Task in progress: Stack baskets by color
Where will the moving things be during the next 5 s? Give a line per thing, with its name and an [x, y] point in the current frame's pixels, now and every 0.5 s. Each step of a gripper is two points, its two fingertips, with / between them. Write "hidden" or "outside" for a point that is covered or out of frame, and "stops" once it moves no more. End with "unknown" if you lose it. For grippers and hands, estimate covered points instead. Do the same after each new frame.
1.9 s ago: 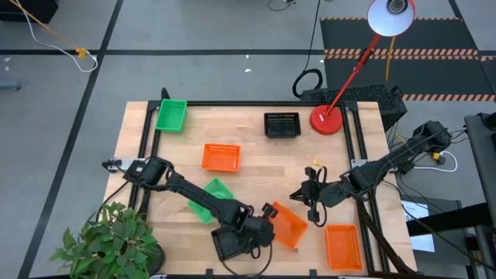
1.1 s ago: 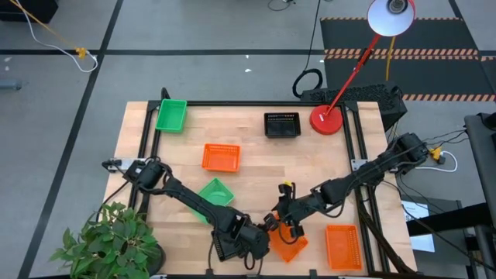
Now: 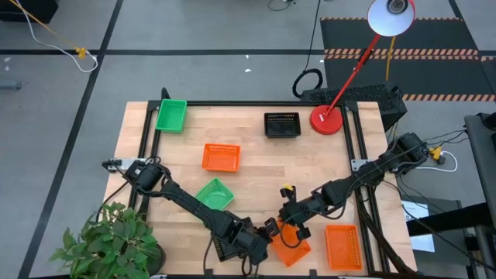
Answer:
orange plastic basket: [288, 243] [289, 244] [292, 236] [317, 242] [345, 257] [352, 259] [348, 252] [347, 249] [346, 246] stops
robot's left gripper: [272, 240]/[272, 241] [274, 241]/[273, 241] [279, 227]/[274, 236] [257, 209]/[257, 222] [250, 203]/[250, 211] [251, 198]/[252, 205] [252, 198]/[252, 206] [253, 196]/[253, 204] [256, 199]/[256, 206] stops
robot's right gripper: [280, 221]/[278, 218] [280, 220]/[280, 220] [290, 215]/[290, 215] [318, 218]/[318, 218] [347, 235]/[347, 235] [353, 239]/[353, 238] [349, 229]/[349, 229] [349, 226]/[349, 225] [348, 225]/[348, 225] [346, 225]/[345, 223] [348, 231]/[348, 226]

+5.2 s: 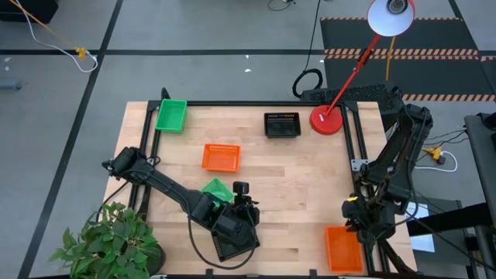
green plastic basket: [211, 199] [211, 199] [211, 199] [211, 199] [211, 199] [210, 198] [207, 194] [195, 168] [181, 141] [168, 114] [165, 109]
robot's left gripper: [259, 202]/[259, 210] [259, 202]/[258, 210] [246, 202]/[247, 210] [224, 202]/[227, 209] [216, 206]/[220, 212] [215, 205]/[219, 210] [214, 203]/[214, 203] [202, 177]/[203, 177] [196, 141]/[196, 141] [181, 114]/[181, 115] [178, 108]/[179, 108]
robot's right gripper: [348, 231]/[347, 226] [332, 220]/[331, 215] [310, 212]/[310, 206] [305, 204]/[305, 199] [303, 204]/[302, 199] [301, 204]/[300, 199] [301, 204]/[300, 199] [299, 205]/[298, 200] [294, 197]/[294, 192] stops

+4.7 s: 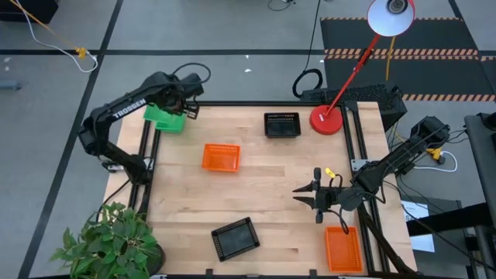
green plastic basket: [164, 107] [166, 110] [167, 112] stops
robot's left gripper: [175, 109]/[176, 109] [179, 111]/[179, 111] [177, 114]/[178, 114] [177, 113]/[178, 113] [178, 116]/[180, 116] [178, 113]/[186, 115] [204, 126]/[211, 132] [226, 160]/[230, 170] [238, 202]/[240, 212] [234, 238]/[233, 250] [229, 249]/[228, 260]
robot's right gripper: [294, 197]/[293, 191] [294, 197]/[294, 191] [294, 196]/[294, 191] [294, 196]/[294, 191] [294, 196]/[294, 191] [294, 196]/[294, 191] [293, 195]/[293, 189] [292, 193]/[292, 187] [292, 199]/[292, 193] [292, 202]/[291, 196] [294, 208]/[293, 203]

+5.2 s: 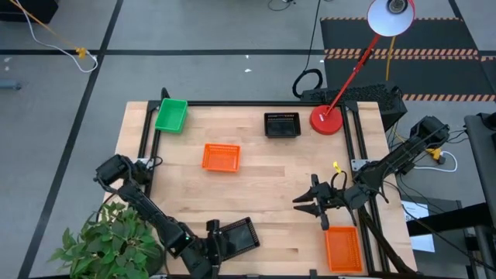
black plastic basket: [236, 239] [236, 239] [236, 239] [235, 239] [233, 232] [236, 207] [241, 178] [244, 167] [246, 167] [251, 169] [251, 170]
robot's left gripper: [231, 245]/[231, 256] [232, 250]/[232, 262] [232, 253]/[232, 264] [230, 256]/[229, 267] [231, 252]/[230, 257] [233, 225]/[233, 225] [237, 183]/[237, 183] [240, 182]/[240, 183] [243, 182]/[243, 182] [247, 183]/[247, 183] [250, 184]/[250, 185]
robot's right gripper: [294, 207]/[293, 202] [292, 200]/[292, 195] [292, 201]/[291, 196] [290, 202]/[290, 197] [290, 200]/[289, 195] [275, 212]/[275, 206] [269, 192]/[270, 186] [268, 200]/[269, 190] [263, 189]/[265, 180] [263, 188]/[264, 179] [266, 181]/[266, 177]

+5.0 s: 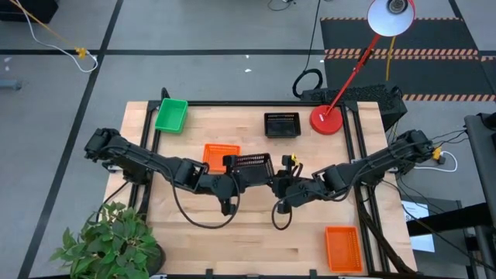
black plastic basket: [251, 170] [252, 169] [255, 164] [272, 135] [280, 121] [284, 116] [281, 120] [281, 122] stops
robot's left gripper: [250, 184]/[250, 185] [252, 181]/[252, 185] [250, 175]/[251, 189] [243, 165]/[245, 179] [241, 154]/[243, 167] [241, 149]/[243, 162] [242, 145]/[244, 158] [242, 146]/[244, 159] [241, 148]/[243, 160] [232, 155]/[232, 167] [223, 159]/[224, 170]
robot's right gripper: [266, 181]/[266, 177] [266, 180]/[266, 180] [270, 175]/[270, 175] [285, 150]/[285, 149] [292, 131]/[292, 130] [295, 125]/[295, 125] [292, 127]/[292, 127] [292, 129]/[292, 128] [292, 131]/[292, 126] [290, 135]/[291, 127] [290, 149]/[290, 141]

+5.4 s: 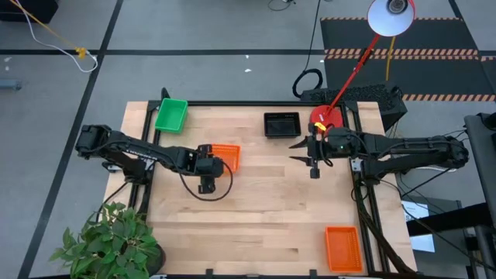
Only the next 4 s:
orange plastic basket: [221, 157] [221, 157] [222, 158] [235, 169] [247, 181] [258, 201] [277, 213] [279, 218] [279, 217]
robot's left gripper: [216, 165]/[216, 175] [222, 163]/[221, 173] [222, 170]/[222, 171] [228, 177]/[228, 177] [239, 193]/[238, 194] [246, 212]/[246, 212] [264, 223]/[264, 223] [268, 226]/[267, 226] [268, 225]/[267, 225]
robot's right gripper: [289, 156]/[289, 148] [289, 157]/[289, 149] [288, 157]/[288, 149] [287, 163]/[286, 155] [281, 190]/[279, 181] [269, 197]/[269, 188] [276, 194]/[275, 186] stops

